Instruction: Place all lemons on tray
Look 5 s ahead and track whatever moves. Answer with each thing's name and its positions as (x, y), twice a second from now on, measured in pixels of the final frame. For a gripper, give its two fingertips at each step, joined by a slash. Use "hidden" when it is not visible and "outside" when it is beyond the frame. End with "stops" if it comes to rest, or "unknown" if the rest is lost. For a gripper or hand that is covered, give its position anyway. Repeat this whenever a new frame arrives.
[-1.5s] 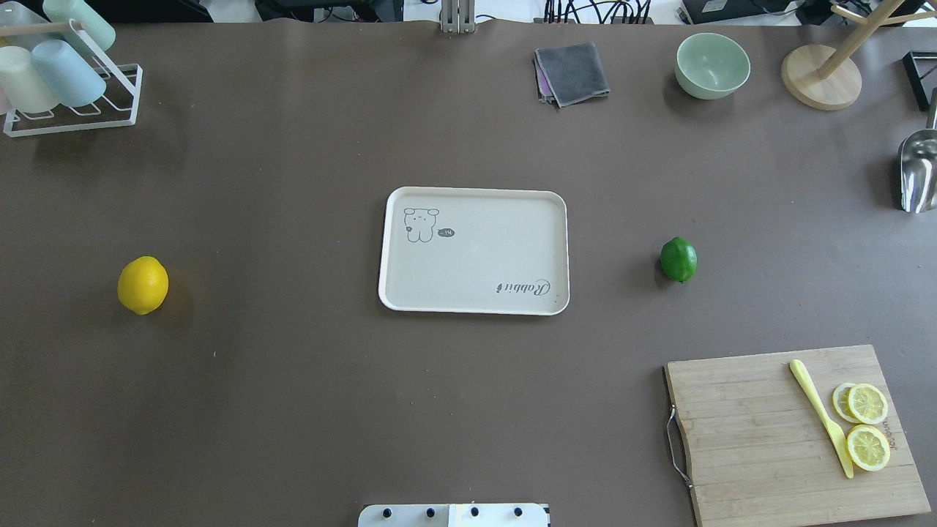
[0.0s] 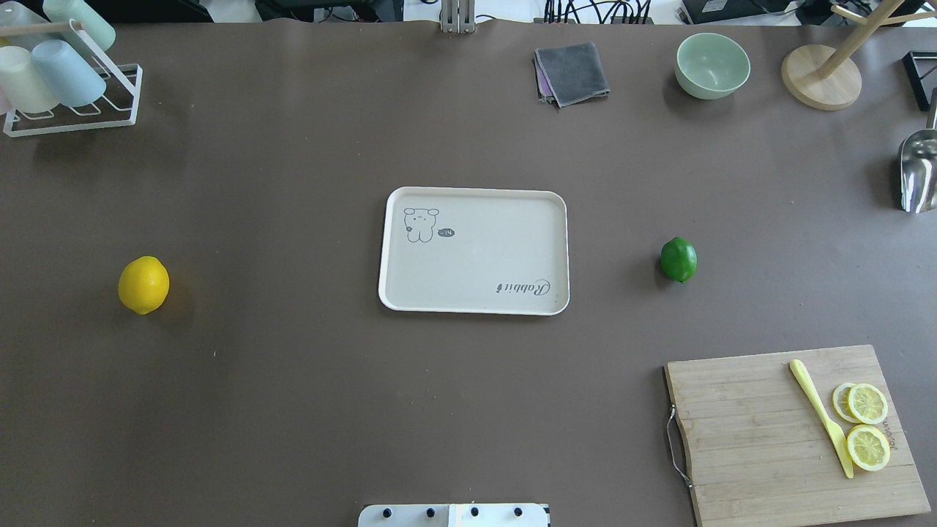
robot's left gripper: outside outside outside outside outside outside outside/(4, 149) outside/(31, 156) (24, 178)/(75, 177) (49, 186)/(100, 186) (54, 187)/(105, 187)
robot's right gripper: outside outside outside outside outside (926, 204)/outside (798, 202)/(849, 199) (711, 231)/(761, 220) (664, 252)/(715, 242) (657, 259)/(706, 249) (656, 266)/(701, 258)

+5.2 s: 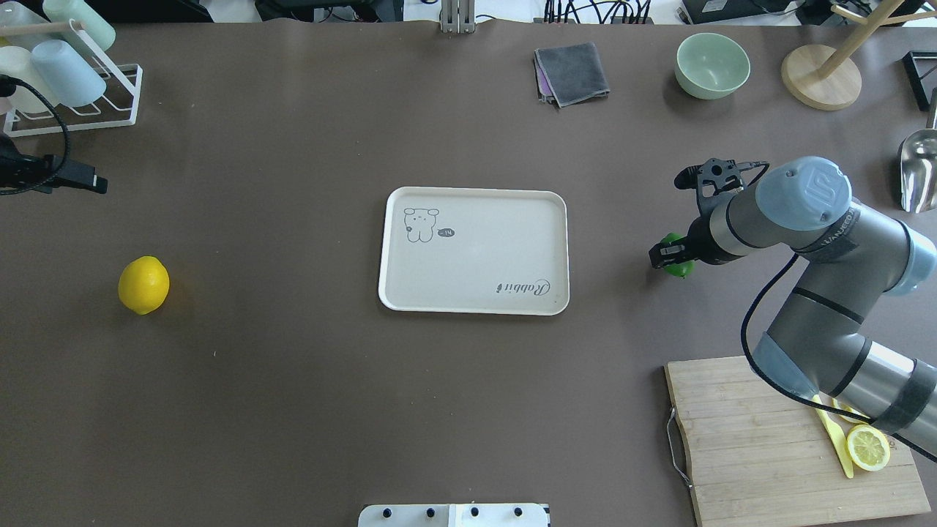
yellow lemon: (143, 285) (143, 285) (143, 285) (143, 285) (143, 285) (149, 284) (202, 254) (279, 209) (345, 184) (396, 186) (425, 227)
green lime: (676, 256) (673, 236) (669, 216) (666, 203) (656, 199) (641, 197) (615, 199) (585, 203) (558, 208) (537, 217) (534, 231)
robot's left gripper: (55, 187)/(105, 188) (87, 205)/(136, 203) (111, 237)/(160, 239) (101, 260)/(150, 263) (112, 271)/(161, 274) (129, 283)/(177, 288) (138, 268)/(173, 270) (226, 203)/(262, 201) (349, 186)/(386, 180) (383, 195)/(421, 191) (413, 236)/(450, 231)
robot's right gripper: (655, 262)/(685, 256) (648, 237)/(678, 233) (645, 215)/(676, 212) (639, 208)/(671, 206) (631, 206)/(663, 204) (614, 203)/(646, 202) (593, 204)/(625, 205) (564, 211)/(598, 212) (528, 212)/(561, 212) (514, 222)/(547, 222) (511, 235)/(544, 234)

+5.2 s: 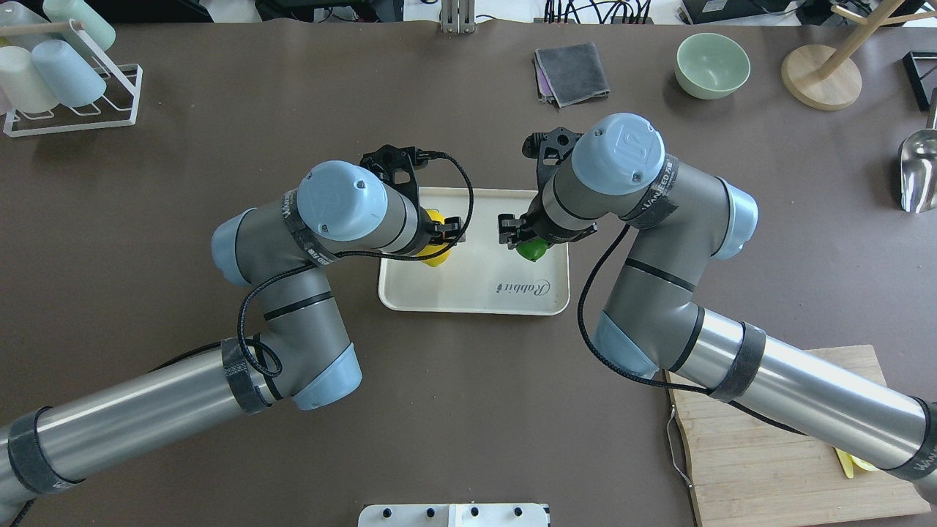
green lime: (531, 239) (526, 250) (517, 253) (509, 254) (509, 254) (514, 253) stops
robot's left gripper: (416, 243)/(453, 239) (418, 245)/(455, 242) (412, 250)/(460, 247) (406, 231)/(458, 229) (337, 176)/(390, 181) (206, 109)/(260, 113) (64, 89)/(122, 103) outside outside outside outside
robot's right gripper: (510, 244)/(542, 243) (506, 256)/(536, 254) (494, 252)/(541, 249) (496, 213)/(548, 213) (555, 169)/(606, 167) (658, 156)/(710, 153) (749, 159)/(803, 156) (908, 177)/outside outside outside outside

